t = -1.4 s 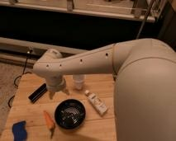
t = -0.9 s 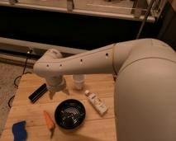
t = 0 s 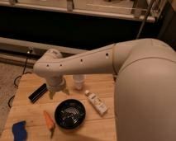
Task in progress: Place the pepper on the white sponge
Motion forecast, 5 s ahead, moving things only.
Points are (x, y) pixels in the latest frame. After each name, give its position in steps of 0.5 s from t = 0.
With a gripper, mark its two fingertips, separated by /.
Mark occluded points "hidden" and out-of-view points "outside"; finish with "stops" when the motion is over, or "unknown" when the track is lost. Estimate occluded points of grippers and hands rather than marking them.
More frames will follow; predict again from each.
orange pepper: (49, 122) (49, 122) (49, 122) (49, 122) (49, 122) (49, 122) (47, 122) (29, 123) (20, 128) (19, 130) (19, 132)
robot's right gripper: (52, 98)/(69, 93) (52, 98)/(69, 92) (35, 108)/(52, 97) (35, 117)/(50, 105) (39, 119)/(53, 107) (42, 123)/(54, 112) (45, 122)/(48, 120) (29, 122)/(30, 121) (19, 128)/(20, 127) (15, 135)/(19, 131) outside/(25, 124)

